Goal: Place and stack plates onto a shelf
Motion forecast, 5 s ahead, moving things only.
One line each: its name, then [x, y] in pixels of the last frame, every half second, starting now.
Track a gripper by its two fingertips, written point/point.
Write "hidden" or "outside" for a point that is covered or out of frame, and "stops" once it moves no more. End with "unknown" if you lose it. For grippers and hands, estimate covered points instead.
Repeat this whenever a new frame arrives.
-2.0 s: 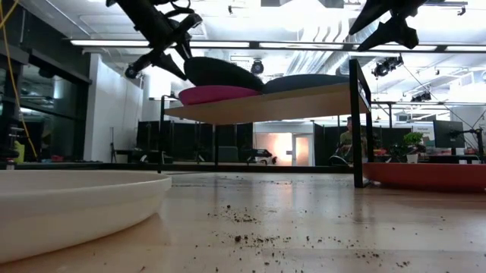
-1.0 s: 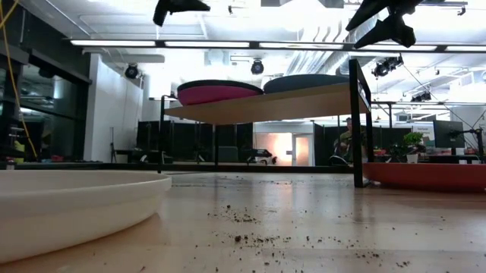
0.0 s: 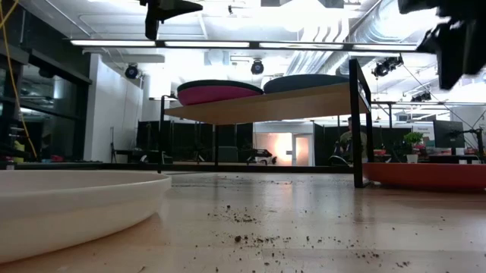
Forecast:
red plate: [433, 175] [433, 175] [433, 175] [433, 175] [433, 175] [432, 175] [431, 173] [429, 172] [424, 173] [421, 133] [419, 65]
robot's right gripper: [464, 77]/[445, 88] outside/[466, 129] outside/[468, 134] [476, 117]/[449, 128] [475, 136]/[445, 143] [466, 183]/[441, 178] [468, 192]/[443, 184] [461, 190]/[447, 185] [452, 186]/[451, 186] outside outside

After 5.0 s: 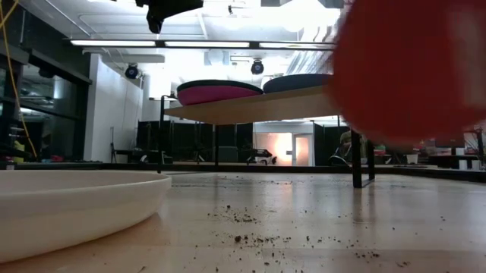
red plate: [419, 65] [289, 3] [299, 35] [310, 67] [310, 70] [310, 73] [310, 76] stops
robot's right gripper: outside outside [332, 22]/[332, 22] [321, 61]/[321, 61] [318, 66]/[318, 66] [316, 66]/[316, 66] [309, 46]/[308, 48] [327, 62]/[328, 62] [322, 98]/[322, 98] [320, 99]/[320, 99] [328, 27]/[328, 27]

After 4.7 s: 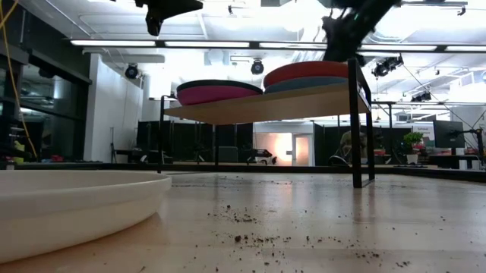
white plate: [57, 208] [57, 208] [57, 208] [57, 208] [57, 208] [57, 208] [77, 171] [156, 79] [232, 18] [234, 26] [235, 46]
robot's left gripper: [204, 4]/outside [204, 6]/outside [204, 6]/outside [211, 19]/[211, 0] [157, 96]/[137, 76] [128, 195]/[96, 194] [124, 187]/[122, 187] [200, 69]/[200, 69] [197, 42]/[197, 42] [207, 34]/[207, 34] [205, 67]/[205, 67]
robot's right gripper: [320, 74]/[320, 74] [330, 6]/[330, 6] outside outside outside [334, 0]/[334, 0] [335, 3]/[335, 3] [335, 5]/[335, 5] [327, 20]/[327, 20] [322, 24]/[322, 24] [321, 21]/[321, 21]

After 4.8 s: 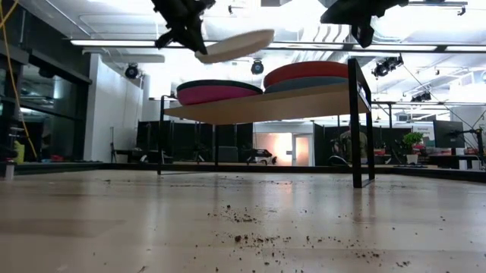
robot's left gripper: [206, 55]/[206, 55] [192, 81]/[192, 81] [188, 91]/[188, 91] [188, 92]/[188, 92] [187, 93]/[190, 91] [192, 99]/[196, 98] [217, 59]/[220, 57] outside outside outside outside

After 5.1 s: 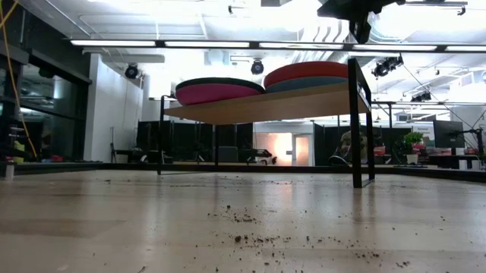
robot's left gripper: outside outside outside [135, 14]/[135, 14] [135, 31]/[135, 31] [129, 45]/[129, 45] [124, 76]/[124, 76] [119, 90]/[119, 90] stops
robot's right gripper: [318, 14]/[318, 15] [318, 15]/[318, 15] [318, 16]/[318, 16] [323, 26]/[323, 26] [325, 30]/[325, 30] [327, 33]/[327, 33] [327, 33]/[327, 33] [327, 33]/[327, 33] [327, 33]/[327, 33] [341, 20]/[341, 20] [356, 9]/[356, 9]

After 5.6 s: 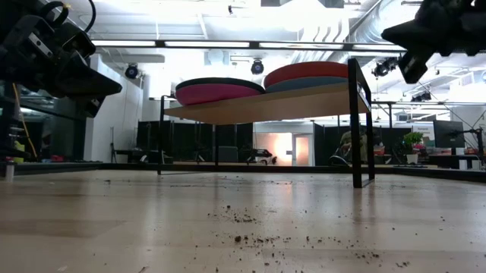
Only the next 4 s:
robot's left gripper: [119, 90]/[119, 90] [119, 90]/[119, 90] [119, 90]/[119, 90] [119, 90]/[119, 90] [117, 53]/[117, 53] [111, 32]/[111, 32] stops
robot's right gripper: [383, 34]/[383, 34] [384, 49]/[384, 49] [384, 65]/[384, 65] stops

